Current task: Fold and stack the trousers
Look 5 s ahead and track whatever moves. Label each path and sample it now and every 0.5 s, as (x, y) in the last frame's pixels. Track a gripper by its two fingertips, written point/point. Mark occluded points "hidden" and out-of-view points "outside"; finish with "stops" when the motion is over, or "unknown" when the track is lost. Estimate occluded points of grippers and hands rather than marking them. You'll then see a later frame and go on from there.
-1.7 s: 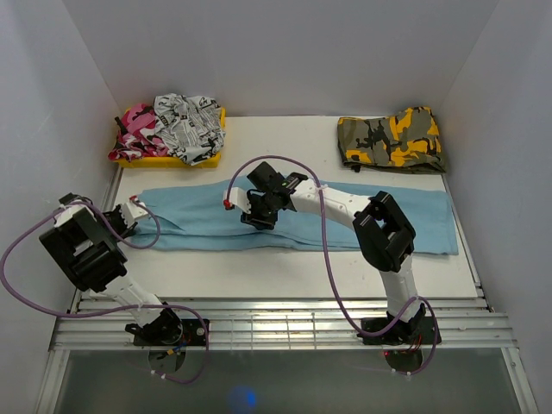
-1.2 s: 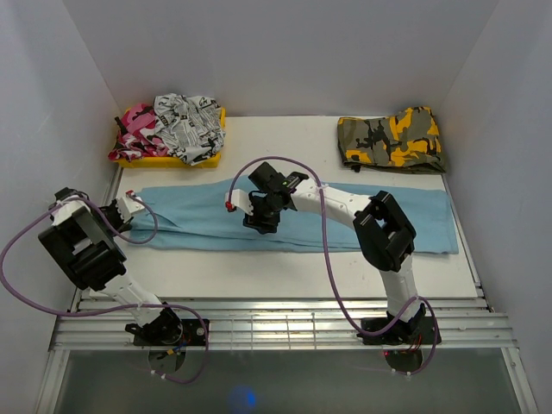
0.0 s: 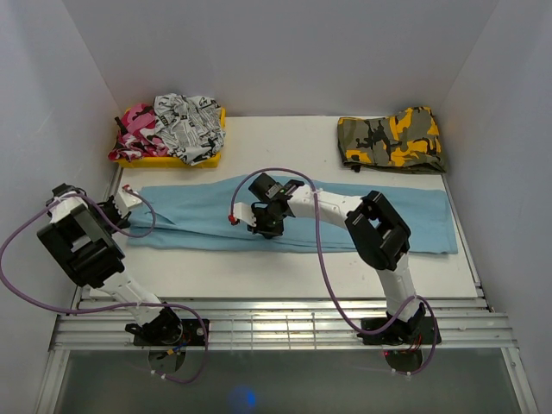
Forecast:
light blue trousers: (293, 217) (293, 216) (296, 217) (299, 228) (297, 242) (295, 242) (295, 242) (295, 243) (295, 243) (295, 243) (289, 242)
robot's left gripper: (129, 224)/(129, 224) (128, 206)/(128, 206) (149, 248)/(150, 248) (144, 248)/(144, 248) (110, 215)/(126, 231) (147, 203)/(162, 215) (158, 221)/(174, 230) (156, 223)/(172, 232) (157, 223)/(173, 232) (156, 223)/(172, 233) (145, 218)/(162, 222)
robot's right gripper: (268, 237)/(268, 237) (274, 197)/(274, 197) (294, 235)/(294, 235) (285, 249)/(285, 249) (282, 266)/(280, 251) (275, 168)/(284, 159) (251, 187)/(261, 187) (236, 201)/(243, 204) (244, 205)/(256, 209) (268, 188)/(280, 185) (424, 215)/(438, 216)

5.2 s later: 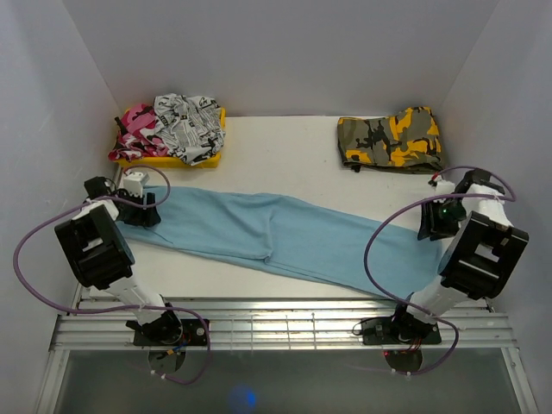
light blue trousers: (284, 241) (276, 224) (275, 218) stops
robot's left gripper: (142, 217)/(159, 220) (132, 222)/(150, 222) (133, 225)/(151, 225) (135, 226)/(153, 227) (135, 225)/(153, 226) (135, 225)/(153, 225) (135, 224)/(153, 225) (135, 224)/(152, 224) (135, 223)/(151, 223) (166, 204)/(177, 217) (250, 225)/(254, 242)
robot's right gripper: (418, 238)/(429, 238) (395, 206)/(402, 206) (423, 202)/(434, 203) (413, 225)/(421, 226) (413, 227)/(421, 229) (409, 230)/(416, 232) (414, 230)/(414, 230) (427, 212)/(427, 212) (433, 219)/(434, 220) (412, 196)/(421, 194) (381, 230)/(385, 229)

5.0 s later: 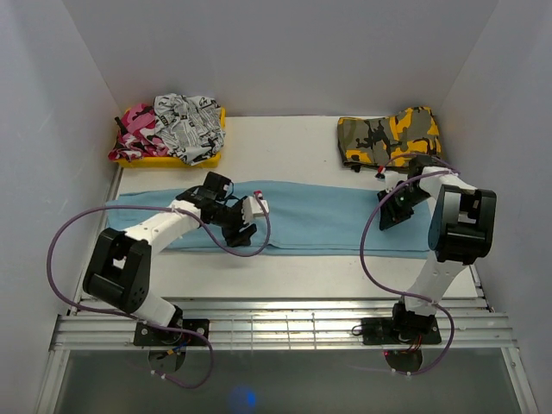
light blue trousers: (275, 219) (275, 220) (275, 223) (275, 227) (287, 232) (294, 235) stops
robot's left gripper: (247, 226)/(250, 243) (270, 234)/(272, 250) (270, 242)/(270, 242) (269, 257)/(270, 264) (239, 212)/(248, 228) (230, 231)/(234, 249) (227, 246)/(229, 264) stops
robot's right gripper: (380, 228)/(384, 227) (382, 230)/(386, 229) (382, 230)/(386, 229) (386, 231)/(389, 230) (406, 250)/(418, 246) (319, 161)/(330, 151) (250, 194)/(259, 191) (249, 206)/(251, 207) (247, 201)/(249, 202) (236, 213)/(242, 220) (233, 206)/(242, 213)

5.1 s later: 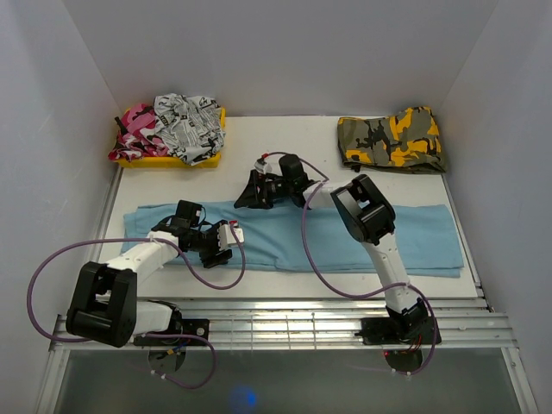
light blue trousers: (293, 238) (290, 234) (286, 228) stops
robot's left gripper: (226, 243)/(228, 261) (227, 244)/(228, 262) (227, 244)/(228, 263) (227, 216)/(234, 236) (229, 163)/(244, 172) (227, 185)/(230, 187) (229, 185)/(235, 187) (229, 194)/(235, 196) (233, 194)/(234, 195) (230, 187)/(230, 187) (230, 176)/(230, 176)
robot's right gripper: (234, 207)/(243, 215) (223, 195)/(231, 204) (227, 171)/(234, 176) (269, 163)/(278, 162) (317, 201)/(322, 198) (337, 222)/(342, 219) stops

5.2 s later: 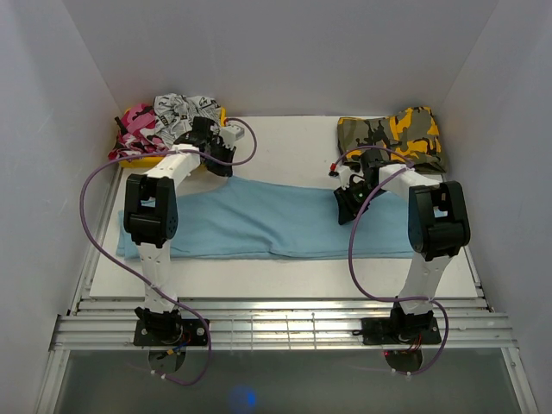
robot's left gripper: (231, 174)/(231, 174) (200, 143)/(223, 154) (135, 222)/(154, 220) (114, 247)/(125, 241) (123, 244)/(132, 238) (134, 238)/(137, 236) (125, 227)/(125, 227) (125, 234)/(125, 234) (103, 214)/(129, 213) (123, 200)/(150, 204) (125, 197)/(152, 201)
robot's right gripper: (340, 224)/(344, 221) (357, 196)/(373, 187) (380, 236)/(393, 232) (386, 238)/(399, 234) (387, 238)/(400, 233) (389, 237)/(402, 233) (394, 237)/(404, 233) (390, 238)/(403, 233) (414, 192)/(437, 184) (438, 232)/(459, 235) (432, 247)/(448, 250)

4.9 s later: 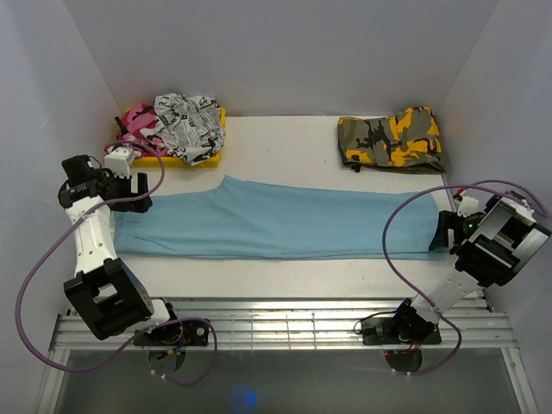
light blue trousers: (279, 223) (277, 223) (285, 223) (295, 223) (272, 223) (262, 223) (256, 223) (252, 223) stops
robot's left gripper: (125, 199)/(151, 203) (125, 198)/(152, 200) (124, 200)/(151, 202) (134, 214)/(158, 215) (153, 240)/(168, 239) (153, 240)/(168, 239) (153, 240)/(168, 239) (153, 240)/(169, 239) (153, 240)/(169, 238) (158, 228)/(176, 227) (206, 197)/(219, 199)
robot's right gripper: (430, 249)/(450, 253) (425, 240)/(435, 244) (432, 236)/(433, 237) (446, 215)/(447, 215) (357, 201)/(358, 201) (306, 215)/(306, 214) (283, 227)/(283, 226) (268, 234)/(269, 234) (257, 236)/(258, 235) (251, 229)/(261, 222) (348, 204)/(360, 203)

